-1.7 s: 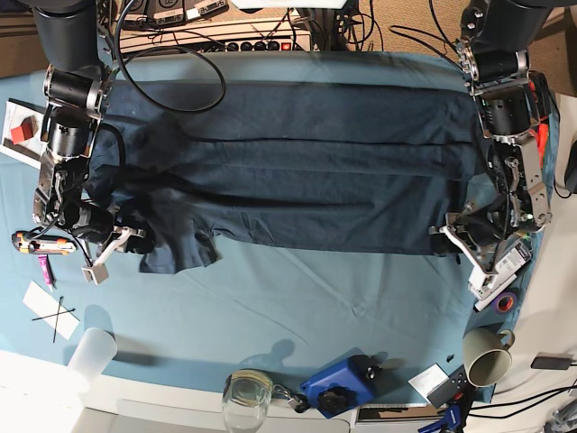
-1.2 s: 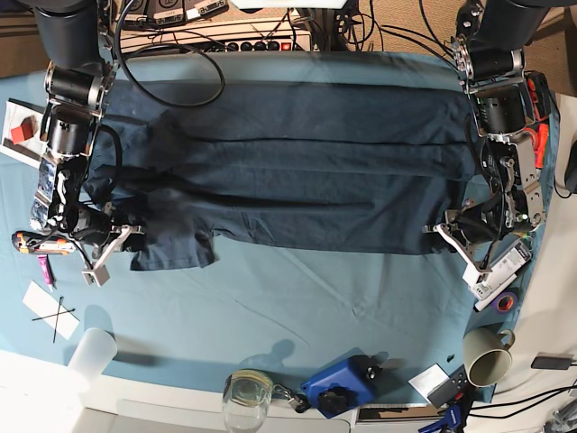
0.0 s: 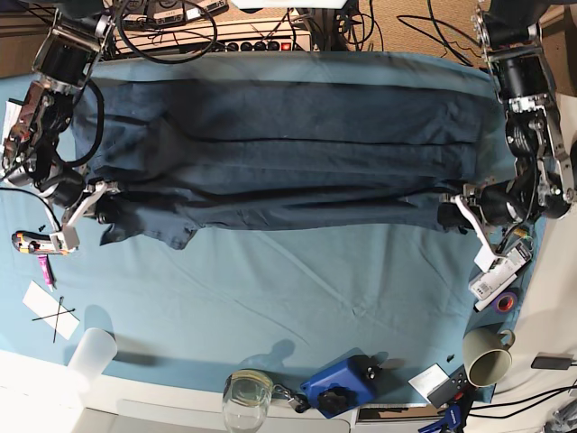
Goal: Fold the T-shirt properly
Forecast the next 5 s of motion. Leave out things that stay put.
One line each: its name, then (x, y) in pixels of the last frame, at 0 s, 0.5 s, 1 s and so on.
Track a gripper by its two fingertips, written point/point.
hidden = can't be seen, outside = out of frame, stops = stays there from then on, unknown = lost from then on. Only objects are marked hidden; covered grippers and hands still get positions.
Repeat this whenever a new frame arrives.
dark blue T-shirt: (276, 156) (273, 147) (269, 138) (269, 135) stops
robot's left gripper: (443, 224)/(441, 224) (457, 218)/(455, 218) (461, 178)/(460, 177) (463, 164)/(461, 163) (452, 157)/(450, 156) (468, 153)/(446, 145) (475, 149)/(452, 146) (445, 148)/(434, 149) (440, 149)/(439, 149) (441, 154)/(438, 153) (433, 159)/(430, 157)
robot's right gripper: (120, 211)/(119, 211) (105, 192)/(104, 192) (114, 162)/(113, 163) (120, 126)/(119, 126) (128, 107)/(127, 107) (135, 99)/(128, 100) (140, 97)/(130, 99) (140, 96)/(130, 98) (140, 98)/(130, 100) stops

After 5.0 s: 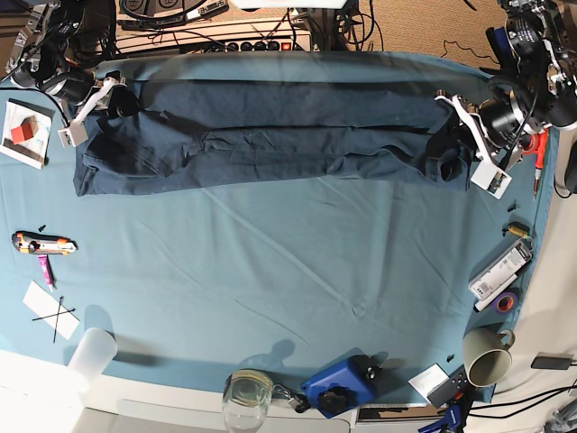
dark blue T-shirt: (266, 133) (253, 133) (240, 133) (215, 134) (208, 134) stops
robot's left gripper: (433, 159)/(430, 157) (426, 153)/(423, 152) (375, 153)/(371, 151) (293, 171)/(289, 169) (251, 161)/(239, 152) (245, 181)/(219, 161) (283, 158)/(261, 145) (279, 110)/(265, 101) (280, 149)/(265, 139) (280, 143)/(265, 133) (280, 144)/(265, 133)
robot's right gripper: (140, 102)/(130, 104) (140, 103)/(130, 105) (140, 103)/(130, 105) (140, 104)/(130, 106) (139, 105)/(129, 107) (139, 106)/(129, 108) (139, 106)/(129, 108) (123, 128)/(113, 130) (78, 144)/(70, 143) (73, 136)/(54, 135) (87, 142)/(74, 137)

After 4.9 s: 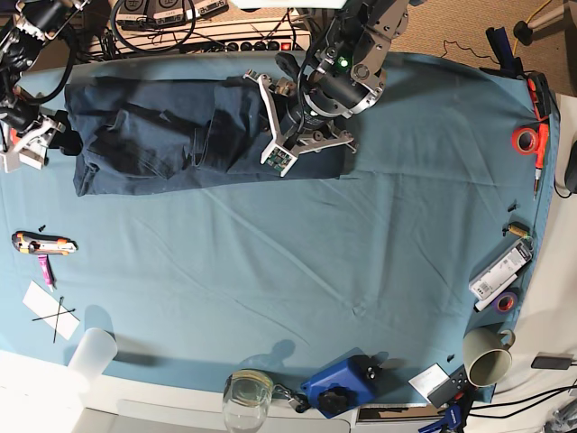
dark blue T-shirt: (206, 133) (210, 134) (211, 135) (182, 144) (152, 155) (168, 156) (182, 157) (192, 154) (199, 150) stops
robot's left gripper: (280, 143)/(265, 133) (279, 147)/(264, 136) (279, 146)/(264, 136) (288, 135)/(273, 125) (352, 152)/(334, 145) (368, 146)/(351, 139) (377, 147)/(359, 142) (376, 148)/(359, 143) (376, 148)/(359, 142) (376, 148)/(359, 143) (378, 143)/(361, 137)
robot's right gripper: (84, 143)/(69, 139) (111, 144)/(101, 138) (138, 140)/(134, 139) (79, 164)/(77, 163) (62, 195)/(58, 194) (120, 196)/(116, 197) (149, 187)/(145, 189) (182, 174)/(178, 176) (233, 156)/(224, 166) (242, 167)/(233, 178) (165, 193)/(165, 193)

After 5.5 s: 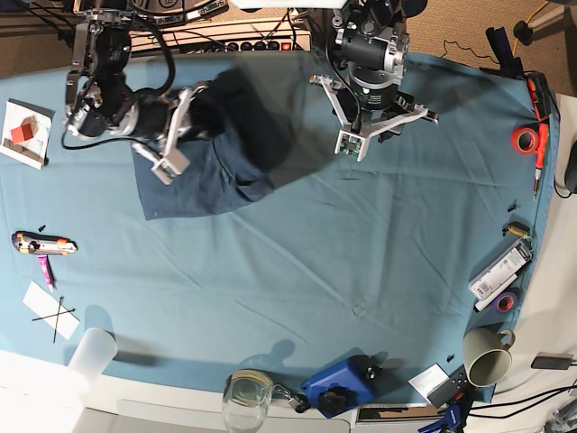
robot's left gripper: (378, 143)/(361, 137) (378, 143)/(361, 137) (364, 152)/(363, 151) (364, 152)/(363, 151) (374, 155)/(372, 155) (415, 154)/(414, 154) (444, 131)/(443, 131) (480, 110)/(479, 110) (486, 44)/(484, 44) outside outside
robot's right gripper: (217, 122)/(216, 122) (240, 136)/(239, 136) (184, 153)/(184, 153) (187, 149)/(187, 149) (190, 172)/(190, 172) (222, 160)/(222, 160) (195, 154)/(195, 154) (172, 102)/(171, 102) (179, 20)/(179, 20) outside outside

